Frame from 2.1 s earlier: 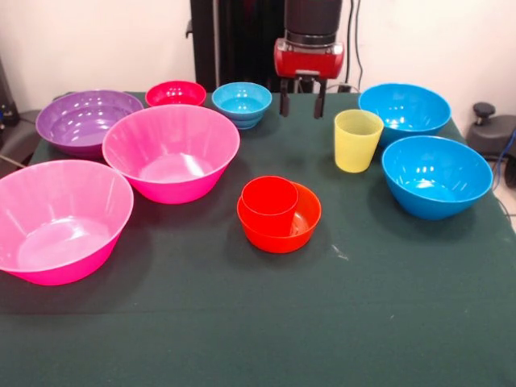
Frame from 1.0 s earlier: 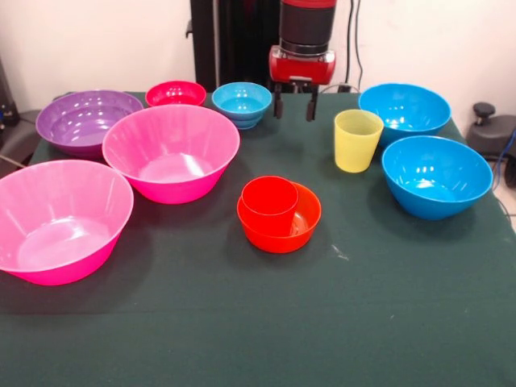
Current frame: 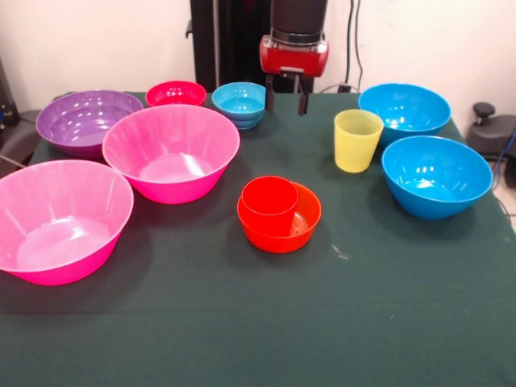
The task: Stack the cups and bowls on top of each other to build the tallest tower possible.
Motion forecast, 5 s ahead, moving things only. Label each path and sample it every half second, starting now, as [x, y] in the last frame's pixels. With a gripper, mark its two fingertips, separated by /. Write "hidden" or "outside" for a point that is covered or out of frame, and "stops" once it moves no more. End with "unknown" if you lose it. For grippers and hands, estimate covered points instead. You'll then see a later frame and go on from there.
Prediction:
gripper: [300, 113]/[276, 110] [300, 106]/[275, 103] [292, 103]/[267, 100] [283, 100]/[259, 97] [274, 97]/[250, 93] [275, 98]/[252, 95] [276, 100]/[254, 97] [272, 103]/[261, 102] [268, 102]/[268, 102] [284, 91]/[284, 91] [311, 63]/[311, 63]

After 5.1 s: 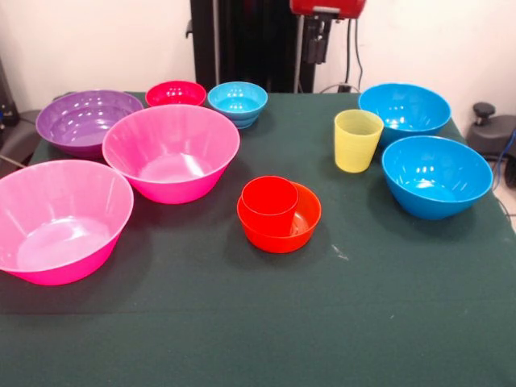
gripper: [316, 62]/[316, 62] [302, 82]/[302, 82] [286, 103]/[286, 103] [288, 105]/[264, 102] [287, 103]/[263, 100] [286, 104]/[263, 101] [278, 104]/[256, 100] [274, 103]/[253, 99] [273, 105]/[252, 102] [262, 105]/[254, 103] [257, 104]/[254, 103]

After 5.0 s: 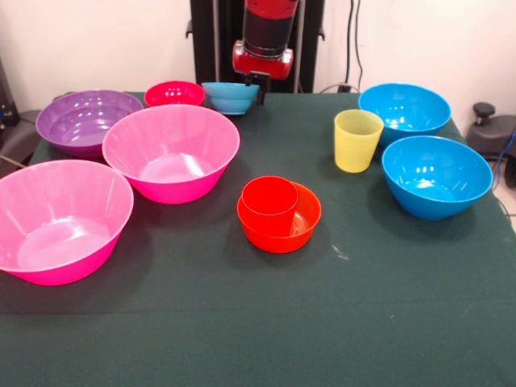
small light blue bowl: [231, 97] [239, 106] [267, 77] [283, 62] [290, 72] [290, 105] [296, 133] [296, 147] [281, 159] [267, 166] [264, 169]
gripper: [257, 104]/[254, 103] [264, 104]/[263, 104] [290, 81]/[290, 81] [314, 56]/[314, 56] [320, 72]/[320, 72] [322, 106]/[322, 106] [331, 134]/[331, 134] [330, 151]/[330, 151] [311, 170]/[311, 170] [300, 173]/[300, 173] [300, 176]/[300, 176]

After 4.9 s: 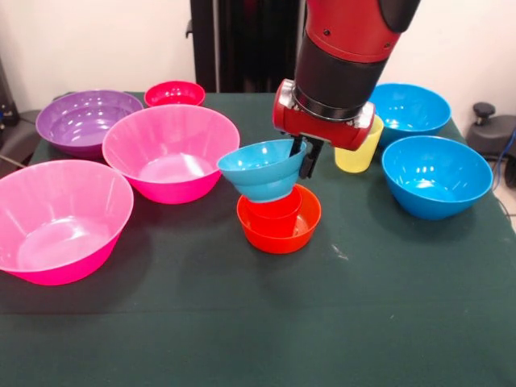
small light blue bowl: [264, 169] [263, 169] [258, 169] [255, 165] [254, 164] [256, 165] [256, 164] [256, 164] [260, 163] [262, 163] [265, 163]
gripper: [300, 176]/[300, 176] [300, 176]/[300, 176] [295, 175]/[295, 175] [288, 170]/[288, 170] [288, 169]/[288, 169] [290, 173]/[290, 173] [290, 172]/[290, 172] [290, 173]/[290, 173] [292, 173]/[292, 173] [294, 175]/[294, 175] [296, 177]/[296, 177]

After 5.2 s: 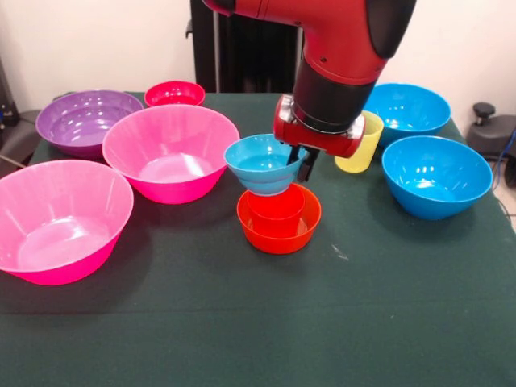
small light blue bowl: [266, 164] [262, 168] [251, 174] [244, 177] [246, 179] [261, 177] [273, 169] [273, 163] [276, 159] [285, 157] [285, 155]
red cup: [277, 210] [277, 211] [277, 211] [276, 211] [279, 211] [288, 211] [295, 208] stops
gripper: [297, 179]/[297, 179] [296, 186]/[296, 186] [287, 189]/[287, 189] [280, 194]/[280, 194] [283, 193]/[283, 193] [297, 192]/[297, 192] [309, 182]/[309, 182] [304, 173]/[304, 173] [307, 170]/[307, 170] [317, 167]/[317, 167] [319, 164]/[319, 164]

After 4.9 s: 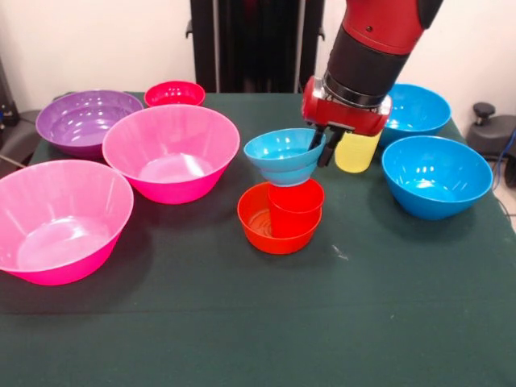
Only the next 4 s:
small light blue bowl: [285, 156] [284, 154] [286, 148] [284, 121] [288, 113] [296, 118] [304, 127] [304, 144] [299, 152]
gripper: [318, 164]/[318, 164] [314, 163]/[314, 163] [316, 158]/[316, 158] [317, 126]/[317, 126] [321, 121]/[321, 121] [330, 125]/[330, 125] [338, 134]/[338, 134] [339, 152]/[339, 152] [332, 160]/[332, 160]

